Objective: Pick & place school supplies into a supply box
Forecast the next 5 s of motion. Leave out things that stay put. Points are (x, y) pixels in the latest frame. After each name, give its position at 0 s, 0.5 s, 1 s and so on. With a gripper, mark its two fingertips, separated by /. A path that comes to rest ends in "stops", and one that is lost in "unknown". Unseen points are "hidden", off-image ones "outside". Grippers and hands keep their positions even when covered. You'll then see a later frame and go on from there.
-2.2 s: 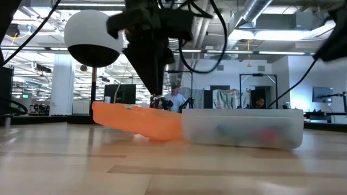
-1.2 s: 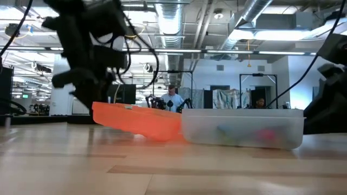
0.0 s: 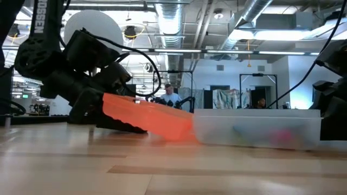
clear supply box with orange lid: (215, 123) (215, 119) (222, 103) (241, 102) (260, 105) (244, 117) (226, 117) (207, 116) (214, 116) (214, 116) (211, 116)
robot's left gripper: (143, 137)/(139, 139) (148, 128)/(142, 128) (161, 90)/(156, 89) (182, 65)/(177, 63) (197, 68)/(190, 66) (195, 90)/(190, 90) (192, 101)/(190, 103) (179, 109)/(180, 112) stops
robot's right gripper: (297, 146)/(293, 140) (294, 146)/(290, 139) (294, 146)/(290, 140) (288, 143)/(284, 135) (268, 140)/(264, 133) (259, 138)/(256, 132) (252, 136)/(249, 131) (244, 134)/(243, 129) (232, 130)/(232, 126) (233, 131)/(232, 128) (235, 133)/(234, 129)

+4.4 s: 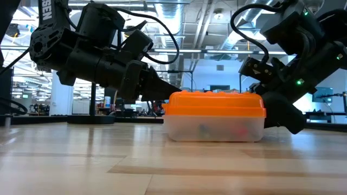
clear supply box with orange lid: (215, 116) (212, 116) (205, 116) (200, 116) (200, 116) (200, 116) (195, 116) (198, 116) (202, 116) stops
robot's left gripper: (178, 109)/(179, 111) (177, 109)/(179, 111) (177, 100)/(178, 102) (175, 88)/(176, 90) (153, 70)/(153, 73) (144, 63)/(141, 65) (145, 62)/(141, 63) (146, 60)/(142, 60) (147, 56)/(144, 56) (167, 45)/(167, 42) (159, 80)/(157, 79)
robot's right gripper: (232, 131)/(232, 127) (234, 133)/(233, 129) (236, 132)/(235, 128) (238, 133)/(237, 129) (243, 84)/(243, 83) (211, 75)/(209, 74) (204, 100)/(202, 99) (206, 97)/(204, 95) (212, 92)/(208, 91) (219, 63)/(214, 62) (246, 86)/(243, 85)

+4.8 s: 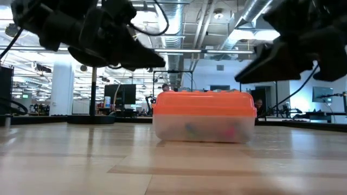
robot's left gripper: (167, 63)/(165, 60) (153, 86)/(151, 85) (152, 108)/(150, 108) (152, 109)/(150, 109) (153, 107)/(151, 106) (153, 107)/(151, 106) (151, 109)/(149, 108) (153, 113)/(152, 113) (159, 106)/(159, 105) stops
robot's right gripper: (237, 80)/(233, 79) (238, 100)/(238, 99) (230, 109)/(229, 108) (225, 106)/(225, 105) (223, 105)/(223, 104) (221, 106)/(221, 105) (216, 110)/(217, 109) (225, 120)/(224, 119) (233, 125)/(232, 123) (237, 127)/(235, 125) (237, 127)/(235, 125)

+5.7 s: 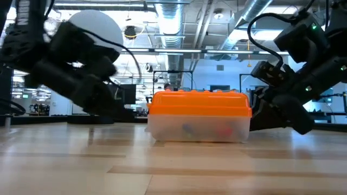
robot's left gripper: (136, 119)/(135, 119) (117, 80)/(114, 78) (118, 63)/(117, 61) (109, 53)/(107, 51) (96, 60)/(93, 58) (91, 45)/(87, 42) (91, 49)/(87, 46) (90, 47)/(86, 45) (86, 43)/(81, 41) (88, 39)/(82, 36) (88, 40)/(82, 35)
robot's right gripper: (239, 130)/(238, 127) (235, 89)/(234, 87) (258, 77)/(255, 74) (270, 49)/(266, 49) (263, 48)/(258, 48) (263, 46)/(260, 46) (273, 43)/(269, 44) (271, 49)/(268, 50) stops

